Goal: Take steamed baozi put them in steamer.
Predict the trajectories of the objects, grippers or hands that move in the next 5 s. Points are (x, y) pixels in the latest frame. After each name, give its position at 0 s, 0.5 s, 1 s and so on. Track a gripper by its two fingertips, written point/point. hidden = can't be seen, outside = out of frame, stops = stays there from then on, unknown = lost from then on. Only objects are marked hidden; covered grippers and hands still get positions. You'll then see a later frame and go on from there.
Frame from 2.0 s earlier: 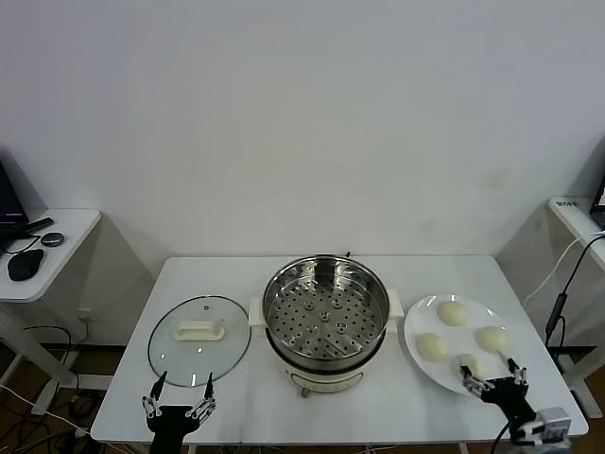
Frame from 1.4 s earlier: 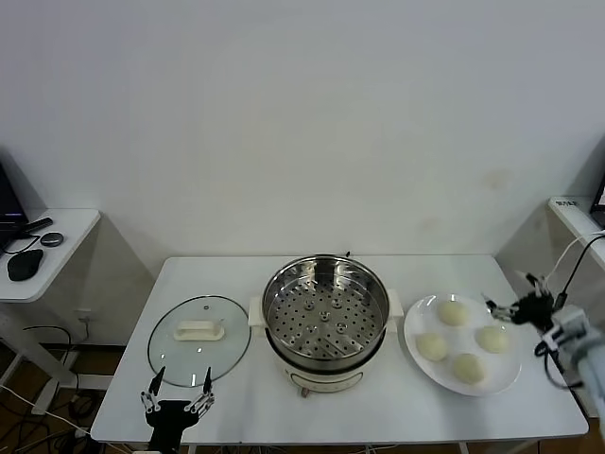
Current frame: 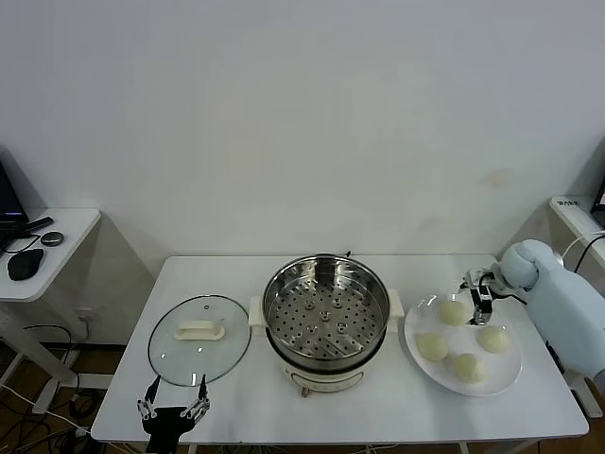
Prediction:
white baozi: (454, 313) (454, 313) (450, 306) (432, 271) (374, 244) (323, 242) (322, 267) (323, 277) (323, 286) stops
robot's left gripper: (160, 376)/(203, 375) (160, 377)/(203, 376) (161, 377)/(205, 376) (161, 370)/(205, 369) (152, 363)/(197, 360) (148, 362)/(193, 358) (146, 359)/(192, 354) (146, 360)/(192, 356) (151, 361)/(195, 356) (156, 358)/(200, 354) (157, 361)/(200, 356)
robot's right gripper: (456, 294)/(463, 324) (452, 299)/(459, 329) (453, 303)/(456, 323) (429, 256)/(433, 276) (336, 215)/(349, 236) (309, 245)/(331, 257) (311, 274)/(335, 279) (312, 282)/(338, 287) (311, 256)/(343, 271) (365, 210)/(383, 242) (425, 271)/(435, 303)

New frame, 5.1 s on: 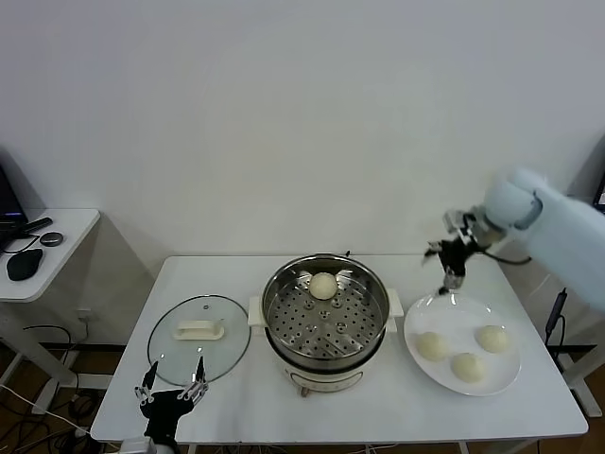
white baozi: (432, 346) (432, 346) (432, 346) (432, 346) (433, 342) (436, 332) (408, 279) (346, 281) (319, 293) (300, 307) (288, 315)
robot's left gripper: (156, 363)/(200, 358) (156, 368)/(200, 363) (158, 371)/(201, 367) (159, 371)/(202, 367) (159, 371)/(202, 367) (162, 365)/(205, 362) (156, 352)/(200, 348) (153, 345)/(198, 339) (150, 341)/(196, 336) (150, 342)/(195, 335) (155, 345)/(199, 340)
robot's right gripper: (429, 284)/(439, 316) (435, 319)/(443, 351) (430, 329)/(437, 361) (428, 332)/(435, 363) (432, 335)/(436, 358) (433, 308)/(438, 332) (388, 265)/(395, 290) (329, 275)/(336, 299) (294, 291)/(300, 315) (283, 295)/(291, 326) (331, 253)/(340, 286)

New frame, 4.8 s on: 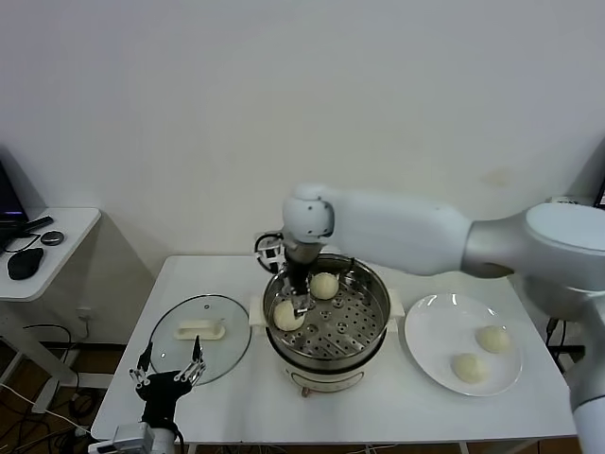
white baozi: (469, 368) (469, 368) (469, 368) (469, 368) (469, 368) (469, 368) (469, 365) (460, 334) (402, 266) (344, 277) (335, 302)
robot's left gripper: (152, 343)/(197, 337) (158, 350)/(201, 345) (157, 362)/(200, 356) (155, 366)/(198, 360) (157, 368)/(199, 362) (157, 369)/(199, 363) (158, 368)/(200, 362) (160, 362)/(202, 355) (157, 355)/(200, 348) (151, 352)/(194, 344) (153, 347)/(196, 339)
robot's right gripper: (299, 274)/(308, 307) (397, 258)/(407, 292) (453, 314)/(467, 348) (469, 340)/(486, 374) (466, 347)/(482, 380) (460, 351)/(475, 384) (465, 355)/(476, 378) (448, 308)/(456, 329) (373, 243)/(385, 265) (327, 284)/(351, 296) (308, 331)/(334, 333)

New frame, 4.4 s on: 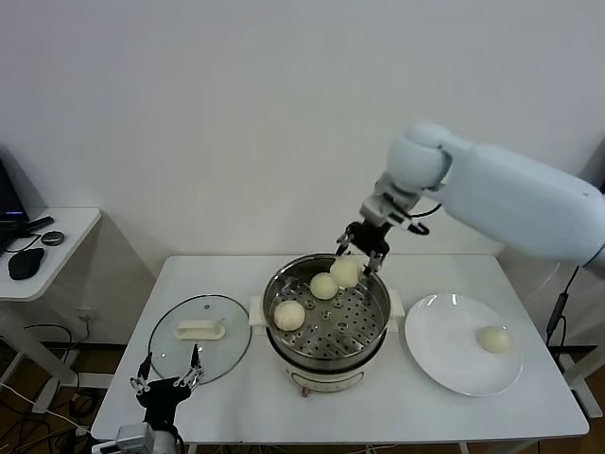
white baozi: (346, 271) (337, 297) (328, 323) (320, 343) stops
robot's left gripper: (151, 352)/(194, 345) (152, 348)/(195, 340) (153, 347)/(196, 339) (154, 348)/(197, 339) (153, 347)/(196, 339) (157, 356)/(199, 348) (157, 367)/(198, 359) (159, 371)/(200, 363) stops
robot's right gripper: (332, 274)/(355, 289) (309, 322)/(336, 325) (310, 345)/(336, 343) (303, 331)/(342, 332) (358, 243)/(385, 274) (458, 275)/(469, 308) (484, 311)/(495, 343) (489, 318)/(500, 349) (488, 324)/(499, 355) (485, 324)/(495, 354) (487, 329)/(493, 349)

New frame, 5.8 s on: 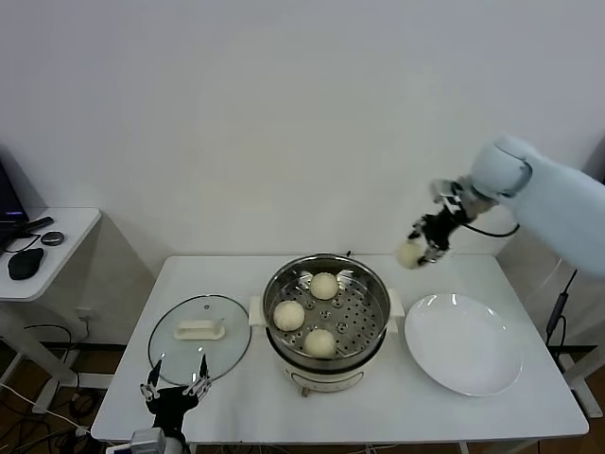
white baozi: (410, 254) (363, 270) (353, 290) (353, 300) stops
robot's left gripper: (160, 360)/(203, 354) (157, 354)/(201, 348) (156, 352)/(200, 346) (157, 352)/(201, 346) (151, 353)/(195, 345) (152, 353)/(195, 346) (128, 331)/(174, 332) (167, 309)/(185, 329) (180, 310)/(185, 332) (189, 308)/(192, 331) (185, 302)/(189, 324)
robot's right gripper: (394, 245)/(401, 266) (356, 268)/(364, 288) (348, 288)/(356, 307) (347, 288)/(358, 316) (334, 231)/(336, 265) (381, 142)/(354, 166) (467, 226)/(435, 224) (500, 287)/(468, 277) (504, 308)/(471, 296) (508, 318)/(475, 305) (512, 325)/(478, 312)

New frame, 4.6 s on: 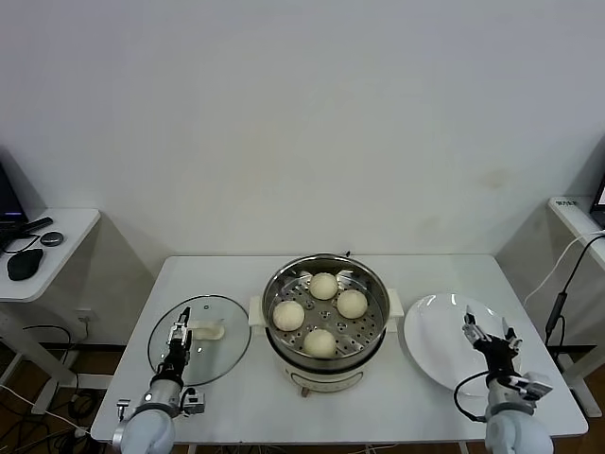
glass lid with cream handle: (199, 340) (199, 340) (199, 340) (197, 340) (194, 338) (178, 336) (161, 326) (188, 309) (250, 298) (284, 298) (318, 299)
robot's left gripper: (190, 308)/(192, 331) (185, 300)/(188, 322) (185, 294)/(189, 316) (183, 299)/(187, 316) (184, 306)/(185, 311) (167, 305)/(168, 307) (133, 294)/(135, 297) (155, 271)/(158, 274) (246, 256)/(249, 260) (313, 252)/(315, 256) (321, 256)/(321, 259)
robot's right gripper: (509, 319)/(476, 306) (513, 326)/(479, 313) (513, 329)/(479, 316) (512, 330)/(477, 317) (510, 330)/(476, 317) (506, 327)/(471, 315) (504, 330)/(470, 318) (502, 335)/(467, 323) (507, 342)/(471, 330) stops

